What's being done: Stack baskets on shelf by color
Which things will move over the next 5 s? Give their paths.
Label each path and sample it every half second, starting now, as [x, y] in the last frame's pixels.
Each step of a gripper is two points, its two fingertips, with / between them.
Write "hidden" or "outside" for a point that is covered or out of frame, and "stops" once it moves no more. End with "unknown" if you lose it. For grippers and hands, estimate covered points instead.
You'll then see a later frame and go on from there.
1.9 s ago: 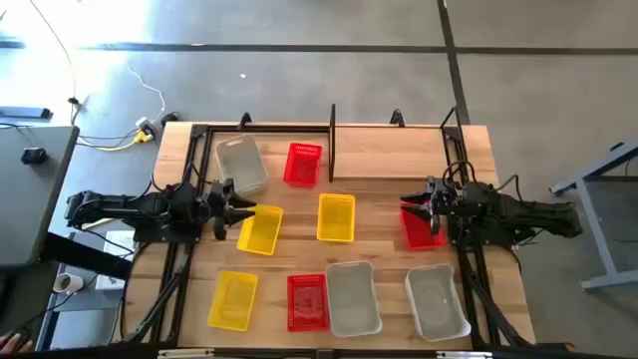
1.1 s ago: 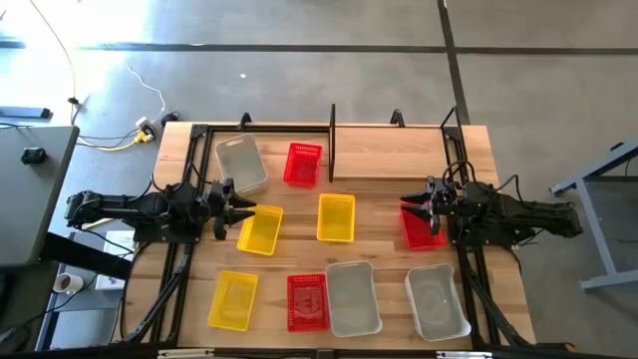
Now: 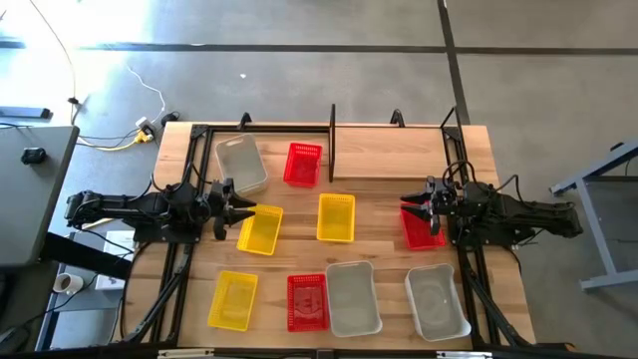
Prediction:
robot's left gripper: [257, 207]/[256, 214] [257, 202]/[257, 209] [257, 200]/[257, 205] [255, 190]/[256, 195] [247, 173]/[247, 181] [250, 163]/[256, 174] [252, 175]/[258, 186] [241, 186]/[246, 197] [237, 188]/[243, 199] [236, 193]/[239, 200] [244, 192]/[244, 193]

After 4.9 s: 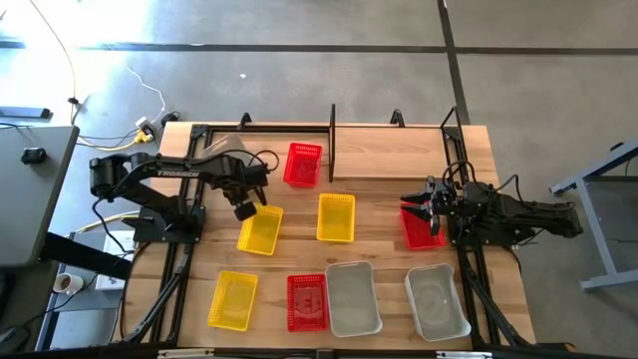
gray plastic basket: [232, 164] [257, 126] [284, 102] [313, 96] [342, 91] [354, 102] [355, 124] [356, 141] [355, 142] [357, 148] [356, 148]
robot's left gripper: [240, 196]/[240, 196] [262, 169]/[262, 170] [296, 118]/[296, 118] [320, 97]/[320, 97] [345, 117]/[345, 117] [353, 157]/[353, 157] [347, 173]/[347, 173] [344, 174]/[344, 174] [347, 176]/[347, 177] stops

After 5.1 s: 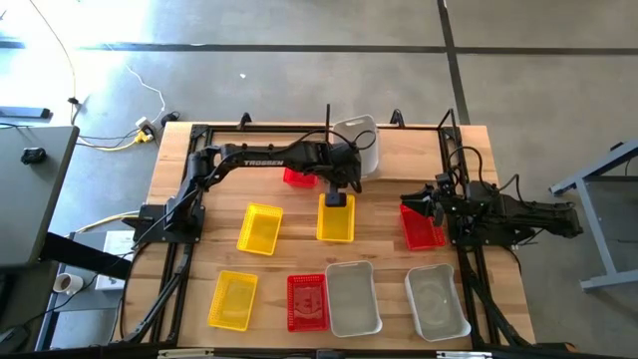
robot's left gripper: [347, 180]/[347, 181] [346, 177]/[346, 180] [350, 172]/[350, 175] [351, 161]/[351, 164] [338, 149]/[338, 153] [328, 160]/[328, 164] [315, 159]/[315, 162] [298, 155]/[299, 158] [275, 164]/[275, 167] [265, 170]/[266, 173] [265, 170]/[266, 173]
robot's right gripper: [401, 202]/[400, 198] [401, 202]/[400, 198] [401, 201]/[400, 198] [408, 188]/[407, 184] [393, 176]/[395, 171] [383, 154]/[389, 149] [374, 138]/[380, 135] [366, 141]/[373, 138] [363, 150]/[370, 148] [366, 154]/[369, 154] [370, 155]/[370, 155]

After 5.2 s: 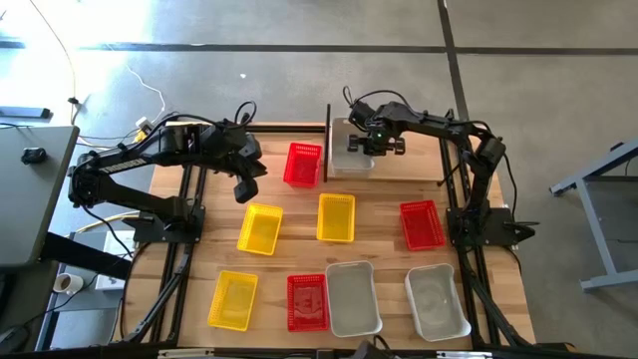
robot's right gripper: [369, 155]/[369, 155] [367, 156]/[367, 156] [366, 158]/[366, 158] [367, 156]/[367, 156] [366, 152]/[373, 152] [377, 151]/[384, 151] [393, 182]/[399, 177] [409, 217]/[412, 210] [422, 250]/[423, 243] [420, 253]/[421, 246] [423, 252]/[423, 251]

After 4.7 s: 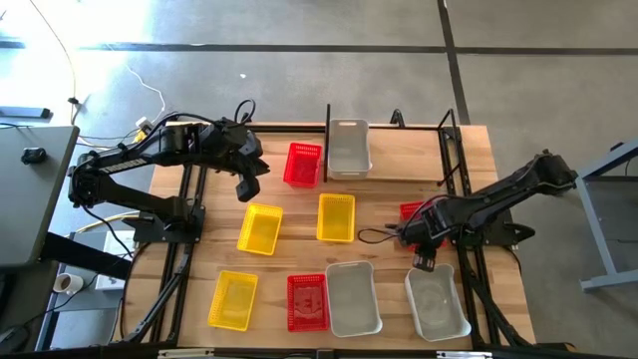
red plastic basket: [423, 226] [421, 233] [409, 226] [403, 187] [413, 160] [421, 154] stops
robot's left gripper: [269, 168]/[269, 171] [268, 167]/[269, 170] [268, 166]/[269, 169] [269, 166]/[269, 169] [268, 163]/[269, 166] [268, 163]/[269, 166] [268, 163]/[269, 166] [268, 163]/[269, 166] [267, 162]/[270, 166] [278, 170]/[284, 175] [296, 188]/[302, 192]
robot's right gripper: [422, 255]/[423, 248] [422, 252]/[422, 252] [400, 246]/[400, 246] [396, 203]/[396, 203] [413, 180]/[413, 180] [423, 174]/[423, 174] [421, 171]/[421, 171] [421, 172]/[421, 166] [423, 172]/[426, 166] [390, 179]/[395, 175] [375, 188]/[379, 184]

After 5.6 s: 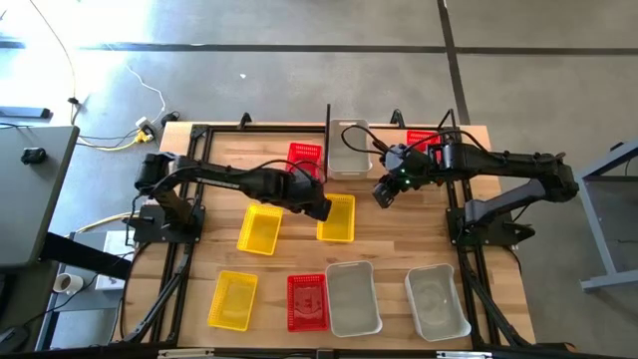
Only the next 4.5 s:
yellow plastic basket: [336, 217] [336, 217] [335, 217] [337, 220] [350, 223] [356, 214] [350, 205] [346, 203] [348, 208] [351, 219]
robot's left gripper: [309, 205]/[316, 208] [315, 210]/[322, 212] [316, 210]/[323, 212] [324, 209]/[324, 209] [339, 215]/[339, 215] [346, 203]/[347, 203] [332, 189]/[332, 189] stops
robot's right gripper: [375, 186]/[380, 181] [377, 190]/[382, 185] [370, 196]/[374, 191] [365, 215]/[366, 208] [367, 228]/[366, 220] [371, 242]/[369, 234] [363, 235]/[361, 227] [352, 235]/[350, 227] [348, 229]/[348, 228] [355, 240]/[355, 240]

